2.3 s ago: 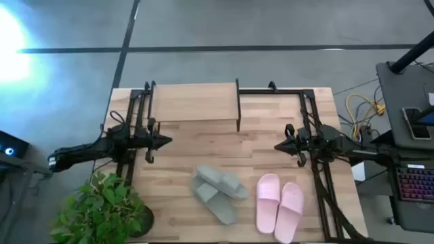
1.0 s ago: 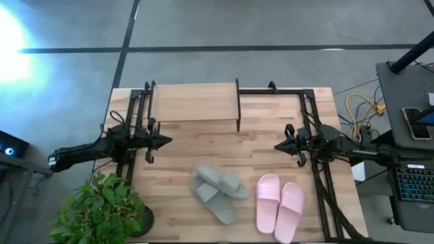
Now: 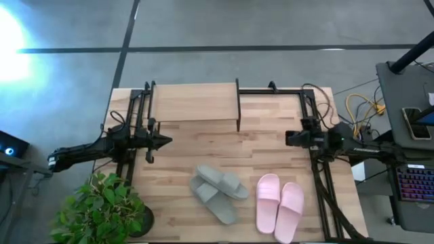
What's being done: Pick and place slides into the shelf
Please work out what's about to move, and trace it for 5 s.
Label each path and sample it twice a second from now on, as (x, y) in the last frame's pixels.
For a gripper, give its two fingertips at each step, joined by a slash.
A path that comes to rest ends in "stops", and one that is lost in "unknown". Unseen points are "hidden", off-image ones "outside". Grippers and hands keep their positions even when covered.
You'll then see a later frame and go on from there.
pink slide sandal: (290, 213) (290, 213) (290, 213) (290, 213) (290, 213) (291, 216) (292, 216) (292, 216) (292, 216) (294, 208) (282, 193)
robot's right gripper: (286, 139)/(286, 139) (265, 147)/(268, 145) (281, 170)/(287, 165) (291, 205)/(297, 198) (296, 208)/(300, 202) (301, 212)/(306, 205) (292, 220)/(296, 212) (293, 213)/(296, 206) (294, 209)/(298, 202) (299, 193)/(300, 192) (278, 181)/(278, 181)

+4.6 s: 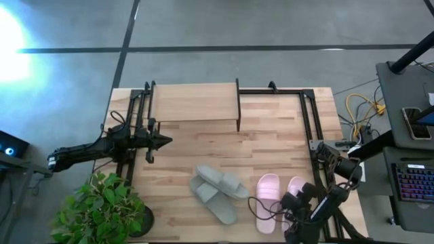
pink slide sandal: (294, 207) (280, 191) (251, 162) (221, 124) (214, 111) (211, 105) (209, 100) stops
robot's right gripper: (299, 192)/(299, 191) (275, 178)/(275, 178) (249, 146)/(249, 146) (218, 106)/(218, 106) (212, 93)/(212, 93) (211, 86)/(211, 86) (209, 89)/(211, 84) (213, 99)/(215, 91) (241, 141)/(240, 132) (263, 191)/(264, 182) (266, 200)/(268, 193)

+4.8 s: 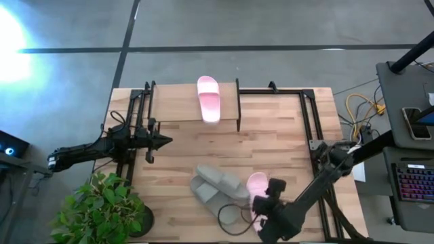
pink slide sandal: (260, 203) (260, 203) (260, 202) (260, 202) (255, 200) (224, 154) (224, 151) (223, 148) (211, 159) (205, 163) (204, 164)
robot's left gripper: (172, 140)/(172, 140) (172, 140)/(172, 140) (172, 140)/(172, 140) (172, 140)/(172, 140) (172, 140)/(172, 140) (172, 140)/(172, 140) (172, 140)/(172, 140) (166, 133)/(166, 133) (167, 132)/(167, 132) (169, 148)/(169, 148) (170, 156)/(170, 156)
robot's right gripper: (264, 198)/(266, 191) (267, 202)/(269, 195) (259, 193)/(261, 186) (262, 185)/(262, 185) (257, 182)/(258, 182) (213, 125)/(213, 124) (214, 112)/(214, 111) (226, 139)/(226, 139) (202, 150)/(202, 150) (201, 153)/(201, 152) (199, 153)/(199, 143)

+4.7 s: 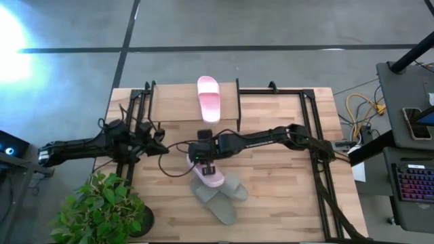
pink slide sandal: (205, 165) (204, 163) (204, 162) (203, 161) (203, 161) (203, 161) (203, 161) (203, 162) (199, 164) (187, 135) (180, 108)
robot's left gripper: (170, 151)/(170, 151) (170, 157)/(170, 157) (183, 156)/(183, 156) (191, 139)/(191, 139) (203, 159)/(203, 159) (202, 154)/(205, 161) (198, 149)/(202, 156) (199, 151)/(199, 153) (195, 150)/(195, 150) (183, 119)/(183, 119) (179, 95)/(179, 96)
robot's right gripper: (200, 155)/(200, 150) (204, 153)/(204, 141) (232, 134)/(239, 123) (246, 140)/(252, 128) (264, 134)/(270, 123) (277, 129)/(284, 120) (277, 130)/(284, 120) (277, 130)/(284, 120) (277, 130)/(284, 120) (276, 127)/(284, 117) (275, 124)/(283, 115)

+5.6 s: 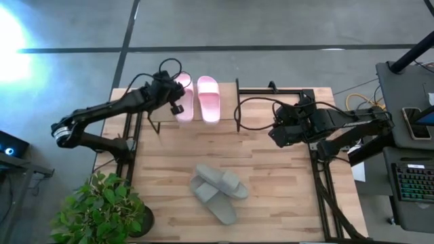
robot's left gripper: (178, 88)/(178, 88) (177, 89)/(178, 92) (172, 89)/(176, 96) (163, 95)/(165, 96) (162, 91)/(162, 91) (167, 93)/(168, 93) (170, 89)/(170, 89) (172, 91)/(172, 91) (167, 95)/(167, 95) stops
robot's right gripper: (275, 118)/(283, 109) (275, 118)/(283, 109) (275, 119)/(283, 110) (260, 113)/(264, 110) (240, 99)/(240, 99) (229, 90)/(229, 90) (226, 92)/(226, 92) (218, 95)/(218, 95) (230, 101)/(230, 101) (218, 130)/(218, 130) (209, 132)/(209, 132)

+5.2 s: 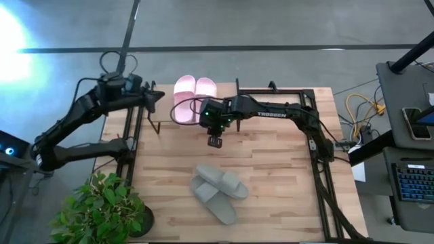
robot's left gripper: (161, 92)/(161, 92) (153, 92)/(153, 92) (158, 96)/(158, 96) (192, 118)/(192, 119) (195, 159)/(195, 160) (184, 171)/(184, 172) stops
robot's right gripper: (209, 133)/(209, 133) (205, 125)/(205, 125) (213, 129)/(213, 129) (247, 135)/(247, 135) (269, 161)/(270, 159) (253, 167)/(255, 165) (247, 180)/(249, 178) (237, 190)/(240, 186) (238, 186)/(241, 178) (243, 185)/(243, 176) (234, 180)/(234, 171)

